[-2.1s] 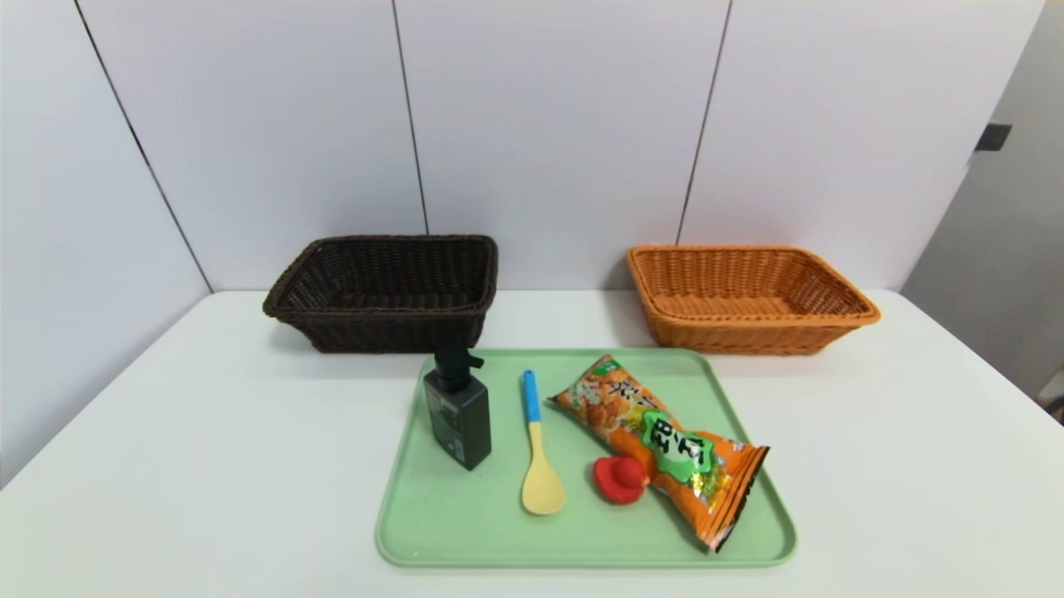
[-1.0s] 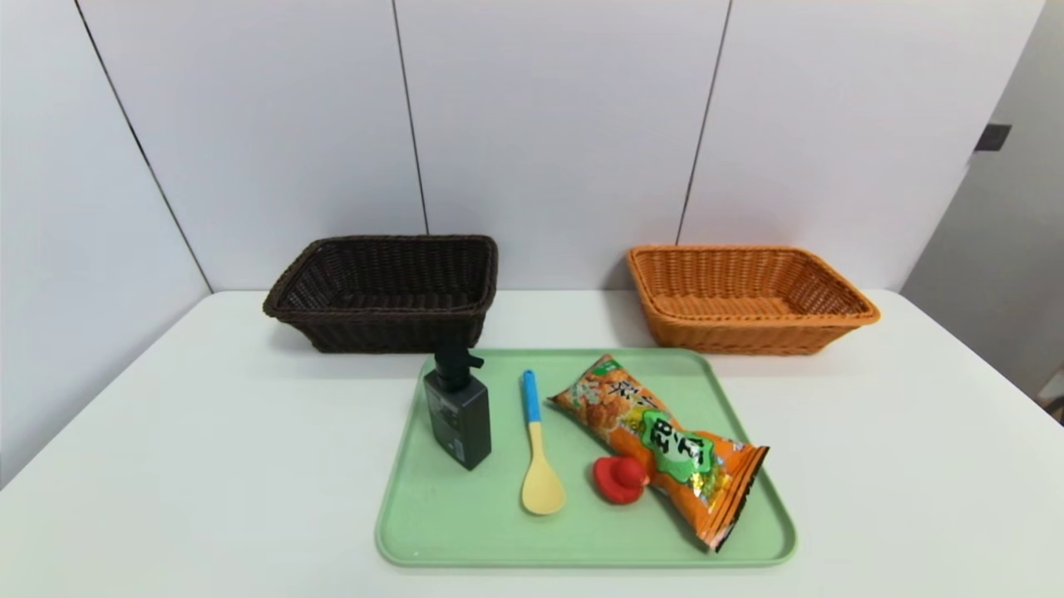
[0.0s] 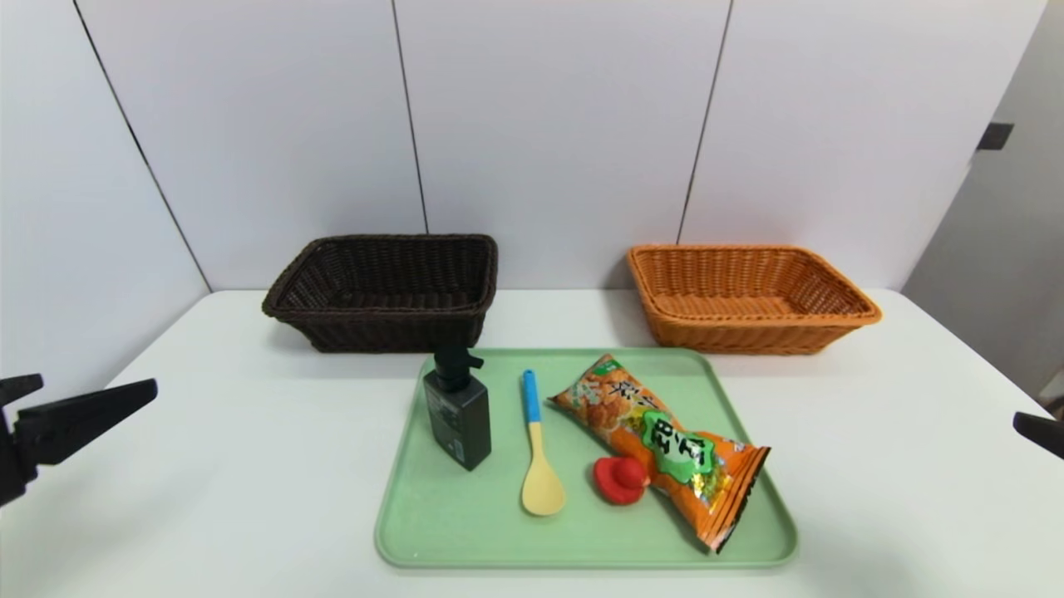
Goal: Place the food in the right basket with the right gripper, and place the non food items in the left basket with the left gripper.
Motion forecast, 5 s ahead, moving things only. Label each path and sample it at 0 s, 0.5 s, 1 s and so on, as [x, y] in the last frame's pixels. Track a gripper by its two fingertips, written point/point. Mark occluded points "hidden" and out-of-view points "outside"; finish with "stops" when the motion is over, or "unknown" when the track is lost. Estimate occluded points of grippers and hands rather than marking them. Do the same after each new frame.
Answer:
robot's left gripper: [41, 389]/[150, 388] [153, 332]/[244, 333] [246, 337]/[326, 355] [335, 404]/[395, 466] [374, 403]/[430, 467] [400, 394]/[455, 455] [414, 387]/[468, 441] [428, 367]/[483, 415] [437, 368]/[491, 414] [443, 368]/[497, 412] [452, 376]/[488, 404]
robot's right gripper: [1013, 428]/outside [951, 310]/[1033, 301] [875, 299]/[933, 279] [843, 301]/[901, 283] [838, 304]/[894, 284] [846, 301]/[902, 282] [851, 303]/[907, 283] [851, 305]/[907, 285] [851, 305]/[907, 285] [844, 310]/[898, 288] [842, 311]/[896, 288]

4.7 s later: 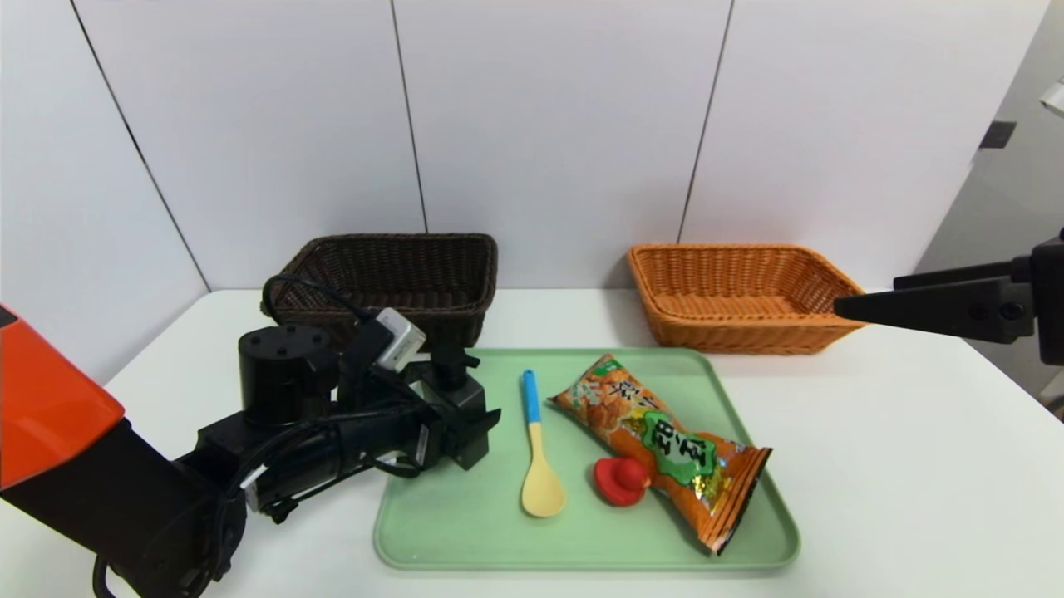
black pump bottle: [457, 410] [444, 383] [431, 356] [372, 267] [329, 222] [331, 234] [344, 255] [352, 273] stops
robot's left gripper: [444, 370]/[498, 413] [452, 373]/[487, 401] [440, 340]/[477, 369] [381, 236]/[424, 253] [321, 209]/[362, 215] [323, 227]/[361, 231] [345, 249]/[379, 254] [353, 264]/[386, 268] [344, 259]/[389, 264] [317, 223]/[372, 230] [294, 212]/[356, 221]
robot's right gripper: [843, 311]/[897, 288] [842, 311]/[896, 288] [841, 316]/[895, 292] [842, 318]/[896, 294] [840, 320]/[894, 296] [835, 317]/[889, 292] [831, 323]/[886, 298] [828, 326]/[883, 301] [830, 326]/[885, 301] [838, 325]/[891, 299] [848, 324]/[901, 297]

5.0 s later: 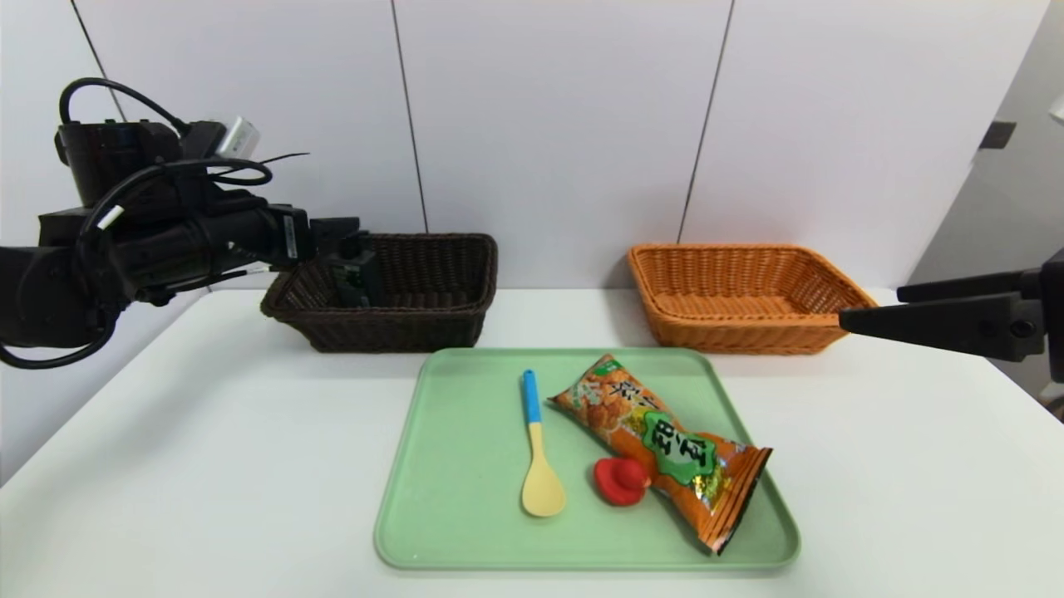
robot's left gripper: [294, 212]/[356, 221] [333, 267]/[400, 275] [397, 325]/[479, 342] [457, 357]/[542, 368] [480, 392]/[563, 403] [479, 404]/[562, 412] [470, 402]/[554, 413] [469, 404]/[553, 414] [483, 416]/[566, 421] stops
robot's right gripper: [848, 324]/[901, 297] [846, 333]/[899, 306] [840, 355]/[893, 326] [842, 368]/[896, 339] [843, 379]/[898, 349] [844, 384]/[900, 354] [844, 387]/[900, 357] stops

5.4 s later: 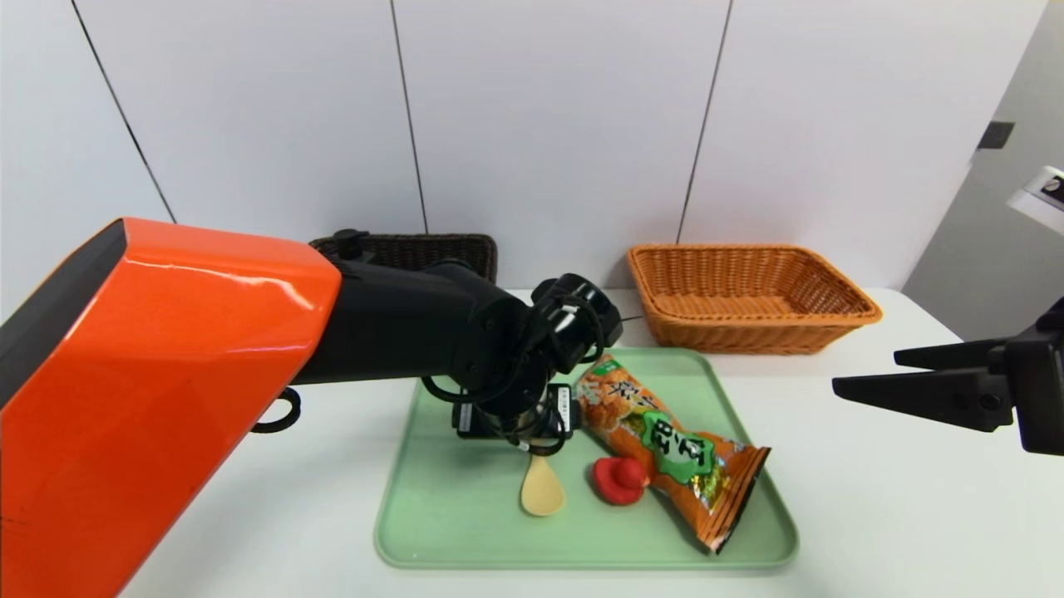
yellow spoon with blue handle: [539, 455] [528, 452] [512, 438] [463, 362] [426, 287] [424, 247] [418, 243] [414, 255] [418, 279] [421, 303] [422, 311]
robot's left gripper: [482, 425]/[562, 426] [502, 426]/[541, 426] [515, 420]/[521, 420] [495, 352]/[502, 352] [432, 261]/[439, 261] [451, 224]/[456, 226] [431, 222]/[435, 224] [430, 237]/[433, 241] [436, 260]/[439, 264] [426, 245]/[450, 270] [399, 203]/[444, 233]
robot's right gripper: [842, 391]/[898, 361] [841, 392]/[897, 362] [842, 391]/[898, 361] [849, 390]/[906, 361] [853, 393]/[908, 362] [854, 399]/[909, 368] [861, 412]/[916, 378] [867, 421]/[922, 385] stops

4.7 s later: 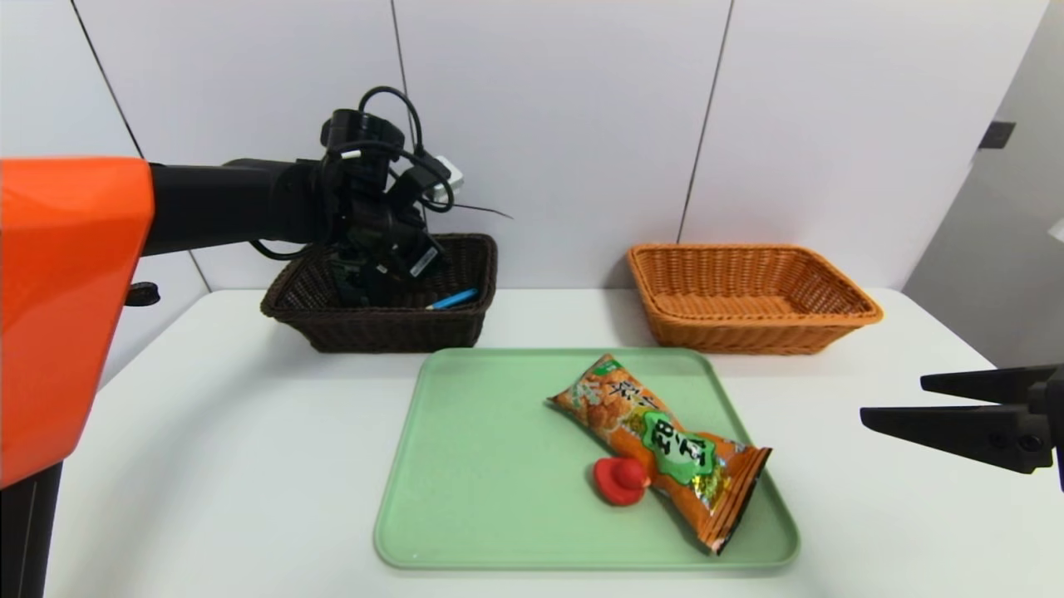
robot's left gripper: [419, 233]/[450, 263] [390, 192]/[443, 219] [385, 223]/[460, 235] [485, 321]/[572, 355] [574, 427]/[671, 491] [576, 438]/[673, 488] [567, 435]/[663, 487] [562, 430]/[657, 473] [554, 434]/[651, 475] [551, 445]/[647, 482] [560, 448]/[656, 485]
robot's right gripper: [869, 420]/[924, 386] [875, 415]/[930, 386] [877, 412]/[933, 382] [878, 413]/[934, 384] [891, 406]/[951, 382] [897, 408]/[957, 385] [900, 415]/[960, 391] [901, 417]/[960, 393] [901, 418]/[961, 393] stops

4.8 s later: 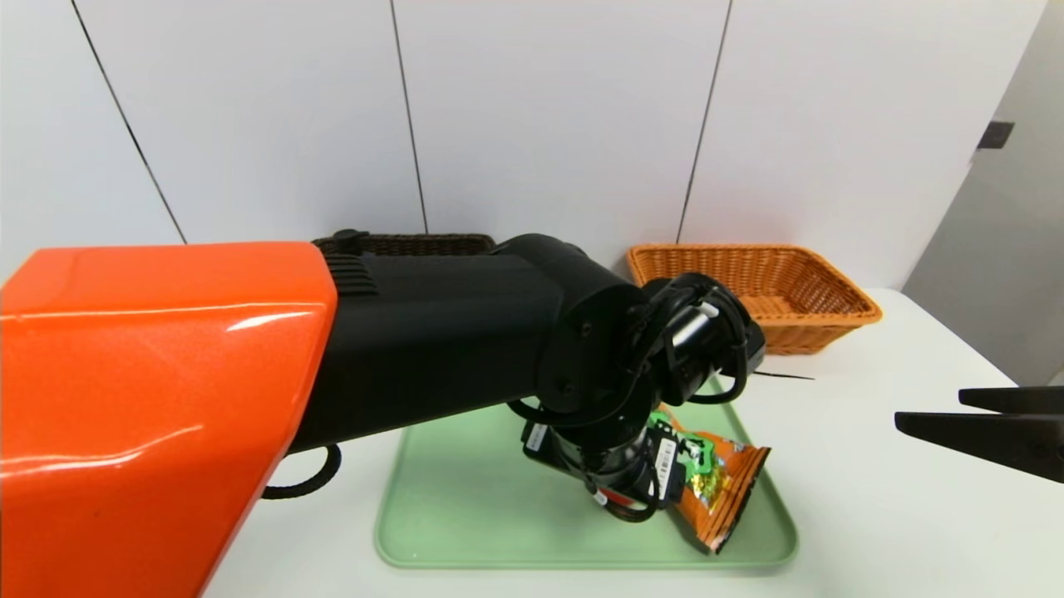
red rubber duck: [620, 480] hidden hidden hidden hidden hidden hidden hidden hidden [429, 279] [438, 285]
robot's left gripper: [555, 446]/[651, 483] [572, 452]/[666, 490] [572, 462]/[664, 500] [575, 461]/[665, 497] [582, 463]/[658, 494] [598, 469]/[639, 485] [560, 434]/[603, 450] [469, 279]/[506, 286] [426, 239]/[455, 242] [421, 267]/[447, 270] [407, 273]/[453, 278]
robot's right gripper: [903, 425]/[962, 399] [902, 427]/[961, 401] [901, 428]/[961, 403] [901, 430]/[961, 404] [905, 430]/[964, 403] [909, 434]/[967, 407] [912, 437]/[971, 412] [915, 436]/[973, 412] [921, 438]/[978, 413] stops

